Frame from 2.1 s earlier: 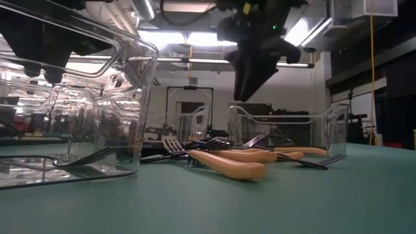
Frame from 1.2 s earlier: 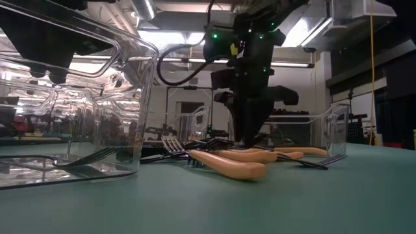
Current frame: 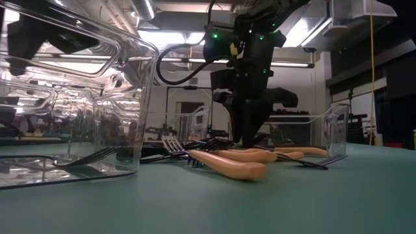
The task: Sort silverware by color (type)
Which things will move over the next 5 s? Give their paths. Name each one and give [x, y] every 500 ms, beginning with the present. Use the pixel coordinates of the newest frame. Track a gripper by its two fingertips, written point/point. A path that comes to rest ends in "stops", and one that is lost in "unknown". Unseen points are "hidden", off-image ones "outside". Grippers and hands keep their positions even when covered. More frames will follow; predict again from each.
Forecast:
dark metal fork: [229, 145] [229, 145] [229, 146] [230, 146] [231, 146] [231, 146] [231, 146] [231, 145] [231, 145] [228, 135] [213, 98]
iridescent fork: [299, 159] [299, 159] [301, 159] [305, 159] [309, 159] [310, 159] [310, 159] [306, 159] [299, 159] stops
robot's left gripper: [12, 71]/outside [11, 71]/outside [11, 71]/outside [11, 71]/outside [10, 71]/outside [10, 71]/outside [15, 72]/outside [16, 71]/outside [17, 72]/outside [25, 72]/[2, 63] [30, 67]/[8, 55]
robot's right gripper: [244, 144]/[236, 143] [242, 152]/[235, 150] [242, 153]/[235, 150] [248, 153]/[241, 150] [250, 143]/[243, 141] [257, 151]/[248, 149] [250, 155]/[241, 152] [252, 160]/[242, 157] [247, 158]/[246, 158] [248, 148]/[248, 148] [228, 104]/[227, 104]

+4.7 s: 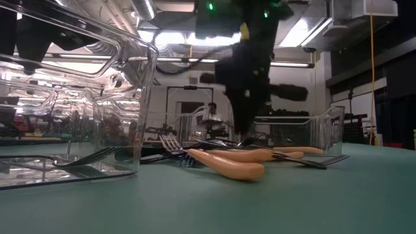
dark metal fork: [226, 129] [205, 83] [190, 58] [165, 38] [142, 22] [133, 14] [129, 8] [128, 8] [127, 7] [105, 14] [83, 21]
robot's left gripper: [29, 69]/[5, 59] [26, 52]/[4, 38] [99, 17]/[96, 5] [122, 18]/[124, 7] [127, 19]/[132, 8] [126, 19]/[133, 9] [127, 15]/[134, 5] [129, 13]/[136, 2] [132, 8]/[134, 4] [131, 13]/[131, 13] [135, 5]/[135, 5]
robot's right gripper: [240, 133]/[240, 133] [222, 89]/[222, 89] [193, 64]/[192, 64] [155, 37]/[155, 37] [127, 10]/[127, 10] [120, 2]/[120, 1] outside outside outside outside [140, 16]/[135, 4]

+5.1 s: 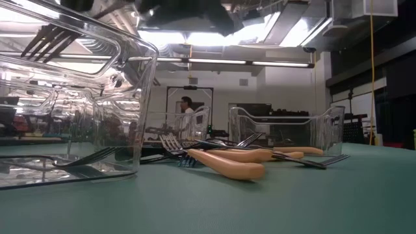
dark metal fork: [81, 25] [74, 38] [82, 59] [91, 67] [104, 51] [113, 42] [114, 40] [114, 41] [114, 41] [114, 42] [118, 47]
robot's left gripper: outside outside outside [112, 9]/[112, 9] outside outside outside outside outside outside outside
robot's right gripper: [149, 24]/[143, 13] [185, 34]/[179, 25] [183, 34]/[177, 26] [165, 28]/[160, 26] [153, 3]/[151, 14] outside/[127, 6] outside/[113, 13] [108, 7]/[111, 18] [110, 14]/[110, 15] [110, 16]/[110, 16] [117, 26]/[117, 26]

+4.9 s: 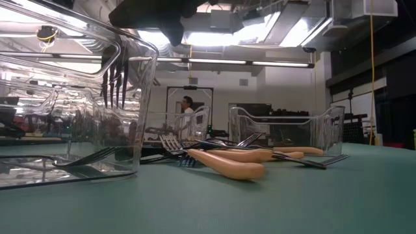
dark metal fork: [117, 45] [122, 51] [119, 72] [115, 85] [112, 86] [111, 86] [110, 86] [107, 86] [91, 87] [73, 92] [66, 93]
robot's left gripper: outside outside outside outside [120, 8]/outside [117, 9]/outside [115, 8]/outside [113, 4]/[112, 2] outside outside outside
robot's right gripper: [114, 22]/[114, 23] [120, 29]/[120, 29] [115, 66]/[115, 66] [112, 77]/[112, 77] [109, 76]/[109, 76] [108, 77]/[108, 77] [107, 76]/[109, 78] [106, 75]/[110, 79] [113, 48]/[116, 54] [117, 46]/[120, 51] [126, 45]/[128, 51]

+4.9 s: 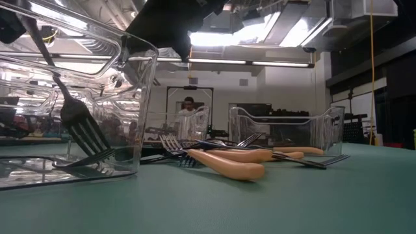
dark metal fork: [66, 91] [67, 99] [68, 107] [68, 114] [62, 118] [58, 142] [58, 157] stops
clear plastic bin with slot handle: [72, 98] [81, 98] [91, 98] [99, 98] [93, 99] [89, 101] [88, 101] stops
dark metal fork: [57, 159] [68, 159] [79, 159] [87, 159] [77, 158] [71, 158] [69, 158] stops
robot's left gripper: [6, 17]/[5, 16] outside outside outside outside outside outside outside outside outside [69, 2]/outside
robot's right gripper: [124, 43]/[126, 49] [127, 47]/[129, 52] [127, 47]/[129, 52] [127, 47]/[129, 52] [153, 31]/[154, 35] [160, 36]/[161, 40] [179, 46]/[179, 49] [227, 43]/[226, 46] [267, 95]/[265, 96] [270, 144]/[268, 144] [277, 152]/[275, 151]

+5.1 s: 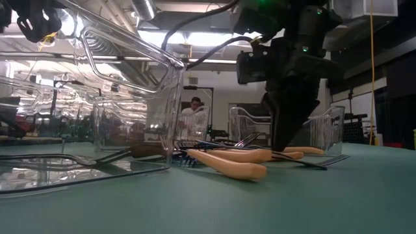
iridescent fork: [300, 159] [299, 159] [299, 160] [297, 160] [282, 143] [242, 99] [210, 68] [202, 63] [201, 62] stops
robot's left gripper: [69, 2]/outside [69, 2]/outside [70, 2]/outside [75, 3]/outside [90, 8]/[88, 1] [114, 25]/[114, 20] [137, 37]/[139, 31] [157, 43]/[158, 37] [167, 57]/[168, 50] [166, 58]/[168, 51] [166, 57]/[166, 57]
robot's right gripper: [276, 151]/[274, 151] [279, 160]/[277, 159] [276, 160]/[274, 159] [275, 159]/[275, 159] [269, 152]/[269, 152] [231, 93]/[231, 93] [202, 65]/[202, 65] [199, 62]/[199, 62] stops

